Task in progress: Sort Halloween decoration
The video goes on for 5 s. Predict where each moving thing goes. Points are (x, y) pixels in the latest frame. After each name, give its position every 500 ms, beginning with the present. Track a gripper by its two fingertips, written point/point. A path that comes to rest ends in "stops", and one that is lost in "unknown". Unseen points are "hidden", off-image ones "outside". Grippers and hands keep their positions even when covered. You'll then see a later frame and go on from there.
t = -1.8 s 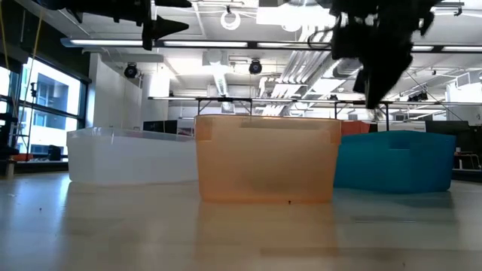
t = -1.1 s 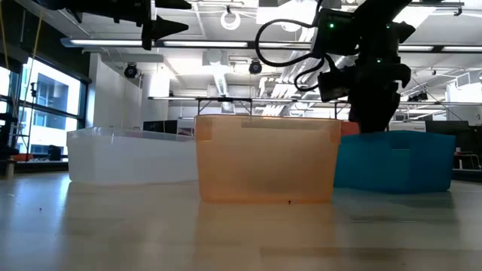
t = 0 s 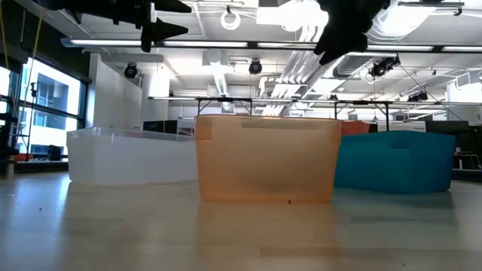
robot's left gripper: (188, 30)/(191, 12) (188, 30)/(191, 12) (188, 42)/(193, 24) (133, 136)/(150, 134) (126, 170)/(143, 169) (138, 166)/(139, 166) (155, 113)/(155, 113) (167, 111)/(173, 107) (149, 135)/(159, 132) (145, 160)/(157, 157) (148, 164)/(157, 161)
robot's right gripper: (316, 56)/(321, 65) (307, 66)/(314, 77) (305, 74)/(314, 83) (307, 78)/(315, 87) (306, 78)/(315, 87) (307, 79)/(316, 87) (300, 69)/(308, 79) (301, 74)/(309, 83) (298, 84)/(306, 93) stops

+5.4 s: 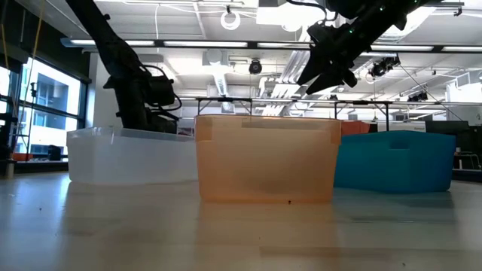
robot's left gripper: (144, 172)/(153, 170) (145, 171)/(146, 171) (171, 125)/(171, 125) (224, 34)/(224, 34) outside outside outside outside outside (235, 17)/(235, 4) (204, 47)/(205, 30)
robot's right gripper: (299, 85)/(307, 93) (299, 85)/(307, 93) (293, 78)/(301, 87) (277, 44)/(281, 58) outside/(271, 13) outside/(246, 1) outside/(240, 9) outside/(241, 11) (241, 5)/(241, 8) (243, 10)/(243, 11) (287, 29)/(287, 29)

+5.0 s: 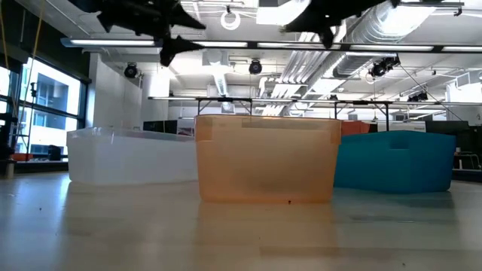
robot's left gripper: (204, 47)/(205, 30) (206, 53)/(208, 37) (213, 50)/(213, 29) (213, 53)/(212, 34) (211, 61)/(211, 42) (211, 63)/(211, 44) (210, 64)/(211, 46) (213, 44)/(213, 27) (213, 46)/(213, 29) stops
robot's right gripper: (287, 29)/(287, 29) (334, 54)/(334, 54) (351, 46)/(351, 46) (368, 115)/(368, 115) (354, 152)/(354, 152) (354, 147)/(346, 149) (322, 45)/(327, 53) (321, 56)/(330, 71) (341, 145)/(360, 147) (342, 168)/(354, 169) (349, 169)/(360, 169)

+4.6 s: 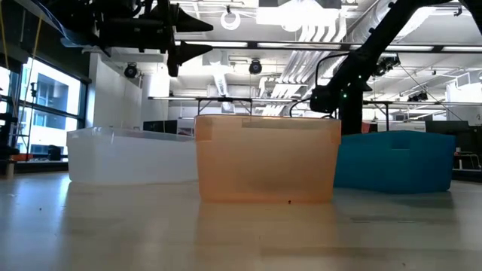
robot's right gripper: (343, 169)/(355, 169) (349, 169)/(360, 169) (351, 175)/(361, 175) (344, 160)/(344, 160) (335, 132)/(335, 132) (335, 167)/(348, 168) (334, 174)/(347, 174) (340, 165)/(340, 165) (296, 95)/(296, 95) (267, 63)/(267, 63) (267, 132)/(272, 135)

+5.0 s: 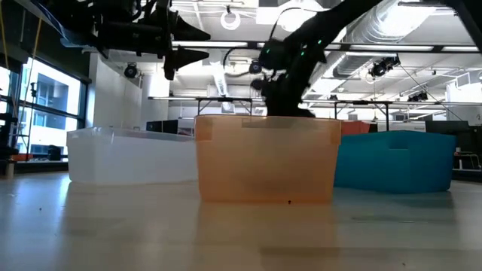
robot's left gripper: (209, 54)/(210, 38) (209, 58)/(210, 42) (209, 58)/(210, 42) (209, 58)/(210, 43) (209, 60)/(209, 44) (210, 49)/(209, 33) (213, 37)/(210, 20) (213, 38)/(210, 21) (212, 47)/(210, 30) stops
robot's right gripper: (267, 132)/(272, 135) (266, 162)/(271, 159) (263, 170)/(266, 164) (265, 171)/(265, 171) (275, 131)/(275, 131) (286, 57)/(286, 57) (295, 4)/(295, 4) (357, 67)/(357, 67) (356, 134)/(356, 134) (364, 173)/(364, 173) (352, 161)/(359, 163)

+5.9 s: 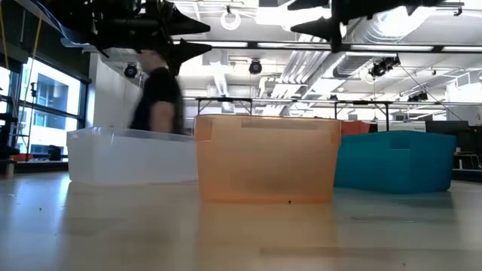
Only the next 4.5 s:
robot's left gripper: (212, 47)/(210, 30) (214, 58)/(216, 41) (229, 133)/(243, 124) (248, 161)/(263, 155) (242, 146)/(247, 146) (244, 145)/(244, 145) (250, 166)/(250, 166) (250, 142)/(250, 142) (206, 66)/(206, 66) (191, 42)/(191, 42)
robot's right gripper: (288, 10)/(290, 29) (278, 13)/(281, 31) (279, 22)/(283, 38) (280, 27)/(285, 43) (281, 30)/(286, 46) (283, 37)/(290, 51) (283, 37)/(290, 53) (284, 44)/(291, 60) (263, 110)/(263, 110) (251, 161)/(251, 161)

